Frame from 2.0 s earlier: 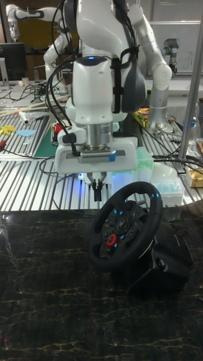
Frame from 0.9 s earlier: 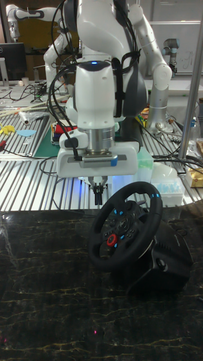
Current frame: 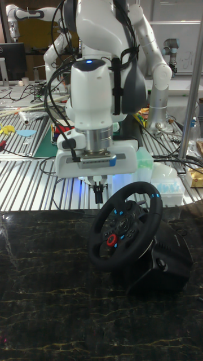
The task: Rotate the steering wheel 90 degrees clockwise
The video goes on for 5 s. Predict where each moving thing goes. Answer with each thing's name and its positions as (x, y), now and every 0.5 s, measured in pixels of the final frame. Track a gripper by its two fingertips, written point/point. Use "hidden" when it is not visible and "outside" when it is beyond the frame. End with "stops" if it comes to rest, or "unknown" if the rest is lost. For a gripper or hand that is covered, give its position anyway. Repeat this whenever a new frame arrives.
robot gripper: (97, 203)/(101, 203) (98, 203)/(102, 203) (98, 202)/(102, 202) (101, 202)/(104, 201) (103, 201)/(107, 200) (103, 200)/(106, 199) (102, 198)/(106, 197) (102, 201)/(106, 199) (104, 208)/(107, 206) (106, 213)/(109, 211) (108, 214)/(111, 212)

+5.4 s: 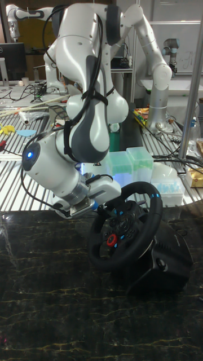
robot gripper: (110, 215)/(113, 213) (113, 215)/(116, 213) (117, 213)/(119, 211) (120, 211)/(122, 209) (122, 209)/(125, 207) (126, 206)/(128, 204) (128, 204)/(130, 202) (129, 203)/(132, 201) (131, 202)/(134, 199) (133, 201)/(135, 199) (134, 201)/(136, 199)

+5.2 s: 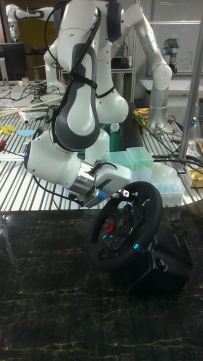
robot gripper: (135, 201)/(137, 199) (136, 201)/(138, 199) (137, 201)/(139, 199) (137, 202)/(139, 200) (138, 203)/(140, 200) (138, 203)/(140, 201) (138, 203)/(140, 201) (140, 202)/(142, 200) (135, 196)/(137, 193) (129, 189)/(132, 187) (123, 183)/(125, 181)

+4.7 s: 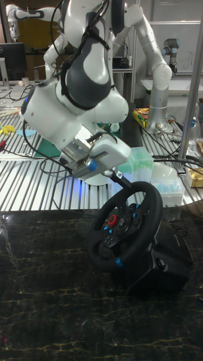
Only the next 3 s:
robot gripper: (128, 188)/(131, 186) (119, 180)/(121, 178) (109, 171)/(112, 170) (100, 165)/(103, 164) (94, 166)/(97, 166) (92, 167)/(96, 167) (92, 169)/(95, 169)

